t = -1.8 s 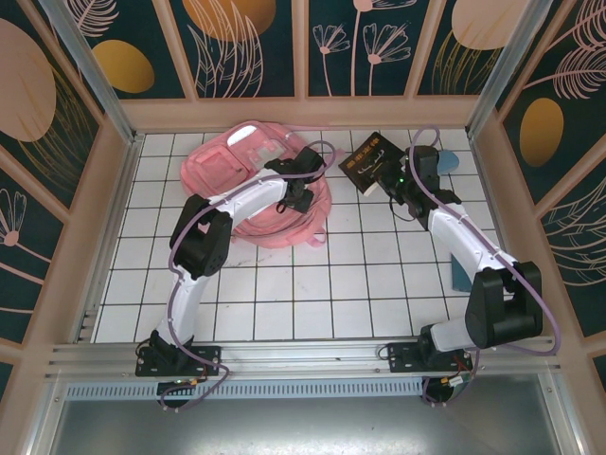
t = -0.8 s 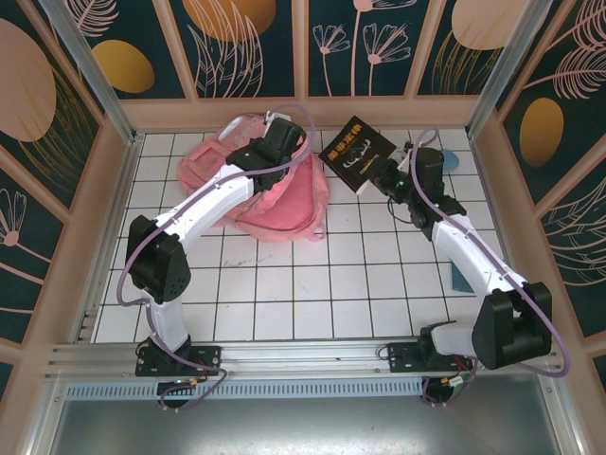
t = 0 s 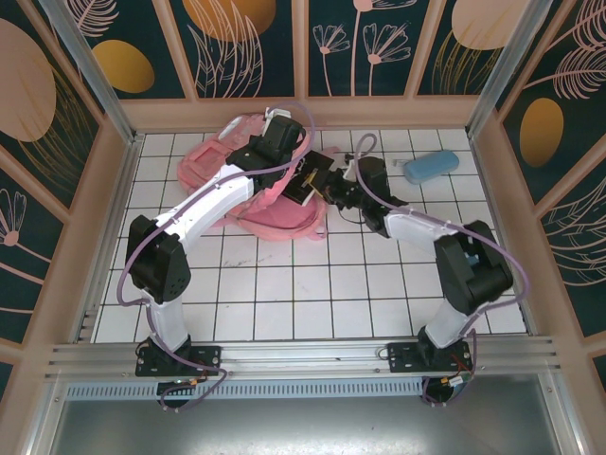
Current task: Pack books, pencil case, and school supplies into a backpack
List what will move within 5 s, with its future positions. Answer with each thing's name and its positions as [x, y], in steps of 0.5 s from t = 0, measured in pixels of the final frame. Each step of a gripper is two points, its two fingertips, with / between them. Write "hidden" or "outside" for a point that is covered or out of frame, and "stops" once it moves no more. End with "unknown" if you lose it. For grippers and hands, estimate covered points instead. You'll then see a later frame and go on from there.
pink backpack: [256, 177] [257, 175] [257, 175] [262, 176] [268, 177] [274, 177] stops
robot's left gripper: [253, 136]/[253, 136] [255, 133]/[255, 133] [257, 134]/[257, 134] [259, 134]/[259, 134] [292, 142]/[292, 142] [280, 137]/[304, 132] [205, 193]/[227, 174] [199, 215]/[220, 196] [203, 221]/[222, 202] [213, 227]/[228, 208] [216, 227]/[230, 208]
robot's right gripper: [311, 176]/[313, 178] [290, 169]/[291, 171] [275, 156]/[278, 160] [298, 169]/[308, 182] [351, 184]/[363, 197] [328, 205]/[345, 209] [282, 235]/[293, 233] [275, 238]/[285, 239] [281, 229]/[287, 230] [284, 228]/[291, 229] [290, 230]/[290, 230]

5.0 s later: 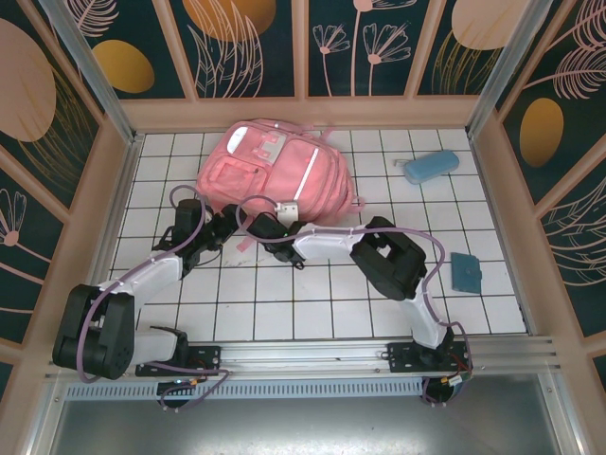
robot's left gripper: [216, 227]/[230, 208] [236, 233]/[244, 218] [257, 232]/[261, 221] [261, 223]/[262, 216] [260, 220]/[261, 219] [256, 221]/[257, 221] [256, 222]/[256, 221] [249, 219]/[250, 218] [249, 216]/[249, 216] [244, 217]/[244, 217] [237, 217]/[237, 216]
robot's right gripper: [290, 230]/[290, 230] [286, 232]/[286, 232] [286, 232]/[286, 232] [286, 232]/[287, 232] [322, 225]/[322, 225] [328, 225]/[342, 220] [327, 224]/[333, 221] [335, 218]/[335, 218] [320, 234]/[320, 234] [325, 225]/[325, 225] [345, 209]/[345, 209]

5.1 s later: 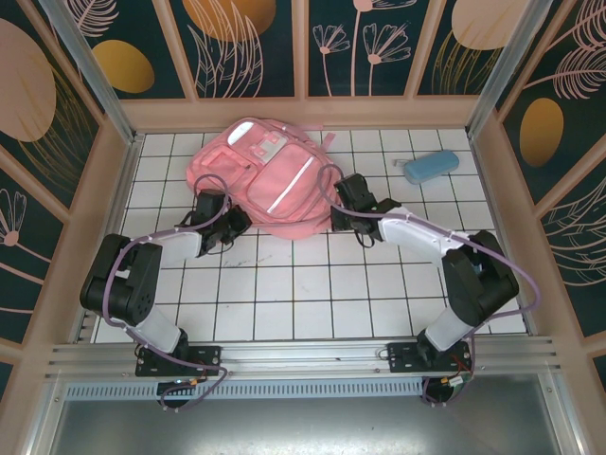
robot's left gripper: [236, 217]/[236, 216] [212, 222]/[226, 207] [231, 238]/[239, 224] [237, 232]/[237, 231] [233, 230]/[233, 230] stops
robot's right gripper: [343, 211]/[343, 211] [310, 235]/[310, 235] [298, 246]/[298, 246] [332, 226]/[332, 226] [316, 225]/[333, 218] [304, 237]/[314, 232] [302, 236]/[312, 231] [298, 235]/[314, 226] [296, 234]/[310, 226] [298, 233]/[305, 230] [296, 240]/[301, 236]

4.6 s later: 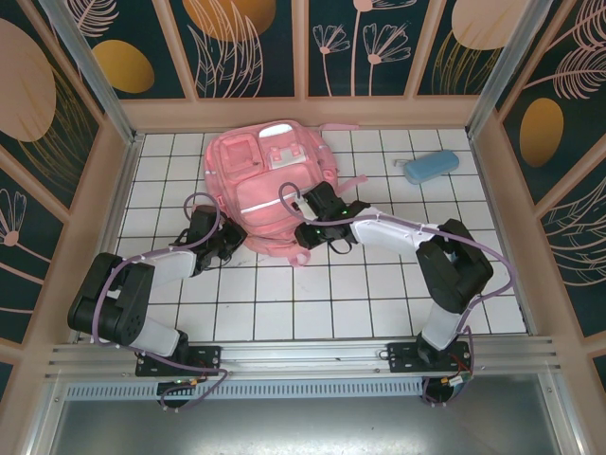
pink backpack: [272, 185] [272, 185] [272, 185] [272, 183] [269, 185] [267, 187] [266, 188] [268, 188] [270, 189] [279, 193] [290, 198]
robot's left gripper: [232, 230]/[233, 229] [233, 230]/[233, 229] [231, 229]/[231, 229] [231, 225]/[231, 224] [216, 215]/[232, 206] [256, 200]/[274, 203] [270, 210]/[283, 218] [281, 218]/[282, 218] [278, 214]/[279, 215] [269, 220]/[273, 223] [250, 194]/[278, 208]
robot's right gripper: [299, 234]/[304, 231] [296, 239]/[300, 236] [301, 233]/[301, 233] [330, 208]/[331, 208] [315, 210]/[315, 210] [302, 213]/[302, 213] [305, 213]/[306, 212] [315, 209]/[316, 209] [346, 190]/[346, 190] [344, 177]/[344, 177] [358, 200]/[373, 203]

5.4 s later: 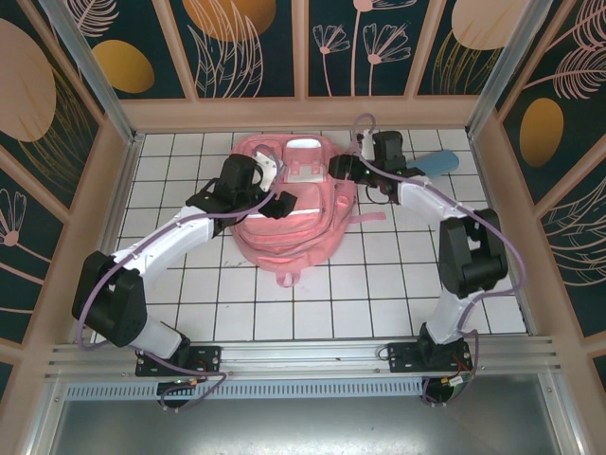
robot's left gripper: [253, 179]/[282, 188] [255, 183]/[282, 193] [259, 187]/[283, 196] [260, 190]/[283, 199] [261, 191]/[284, 200] [261, 192]/[283, 201] [261, 193]/[283, 202] [261, 193]/[283, 203] [261, 194]/[283, 203] [276, 198]/[289, 200] [278, 185]/[290, 185]
robot's right gripper: [333, 164]/[354, 165] [322, 184]/[338, 181] [327, 193]/[339, 188] [334, 189]/[338, 188] [332, 188]/[345, 185] [329, 183]/[345, 186] [331, 185]/[339, 186] [333, 187]/[339, 188] [336, 192]/[337, 192] [334, 209]/[334, 209] [316, 228]/[316, 228]

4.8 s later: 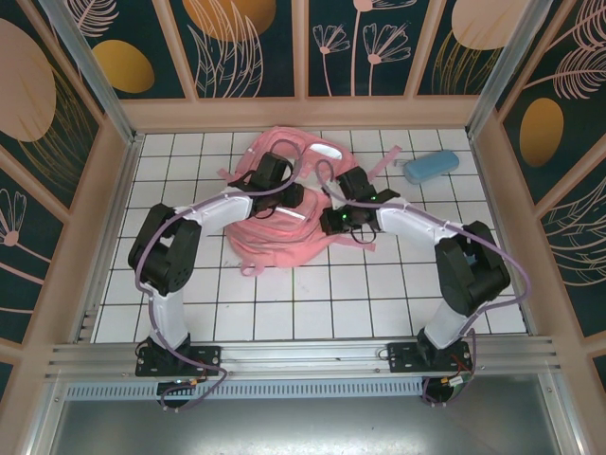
pink backpack: [292, 199] [296, 197] [300, 195] [301, 194] [303, 189] stops
robot's left gripper: [278, 187]/[289, 187] [265, 179]/[286, 181] [271, 193]/[289, 208] [273, 210]/[286, 227] [280, 205]/[286, 214] [279, 195]/[280, 196] stops
robot's right gripper: [323, 222]/[324, 222] [331, 208]/[331, 208] [350, 179]/[350, 179] [347, 184]/[356, 185] [345, 191]/[359, 192] [339, 194]/[355, 191] [331, 203]/[341, 198] [333, 205]/[336, 203] [317, 218]/[317, 217] [326, 211]/[336, 210] [334, 196]/[341, 206]

